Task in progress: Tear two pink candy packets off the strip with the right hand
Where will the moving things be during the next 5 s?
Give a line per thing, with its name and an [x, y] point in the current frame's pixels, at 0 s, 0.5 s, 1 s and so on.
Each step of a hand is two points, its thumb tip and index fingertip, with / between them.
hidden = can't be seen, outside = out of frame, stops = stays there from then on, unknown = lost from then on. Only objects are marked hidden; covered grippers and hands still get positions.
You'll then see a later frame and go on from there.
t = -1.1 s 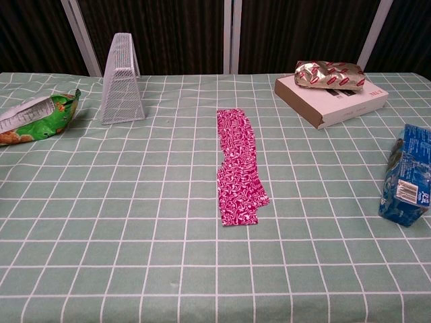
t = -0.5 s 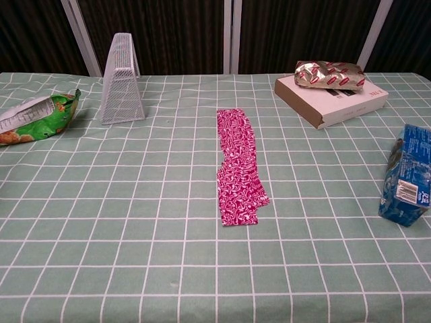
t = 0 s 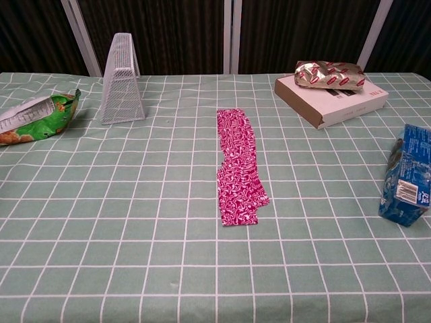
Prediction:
pink patterned packet: [238, 203] [238, 203] [238, 203] [238, 203] [238, 203] [251, 200] [281, 197] [306, 194] [319, 190] stops
pink patterned packet: [238, 196] [238, 196] [238, 196] [238, 196] [238, 196] [249, 195] [263, 192] [266, 191] [265, 192] [265, 192] [262, 193]
right robot hand: outside [393, 180]/[349, 161] [320, 190]/[286, 178] [273, 196]/[249, 188] [259, 196]/[238, 192] [273, 196]/[251, 190] [299, 196]/[272, 190] [321, 195]/[293, 189] [331, 188]/[301, 181] [315, 191]/[285, 181] [298, 199]/[269, 189]

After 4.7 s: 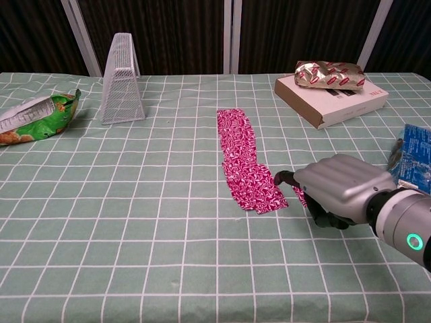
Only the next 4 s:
pink patterned packet: [265, 192] [260, 195] [255, 196] [254, 196] [244, 201] [223, 207] [199, 215] [174, 226] [174, 226]
right robot hand: [306, 194]/[277, 184] [293, 202]/[264, 192] [281, 208]/[253, 197] [281, 205]/[253, 191] [272, 209]/[244, 194] [254, 218]/[226, 202] [228, 227]/[203, 210] [203, 236]/[177, 216] [294, 124]/[261, 115]

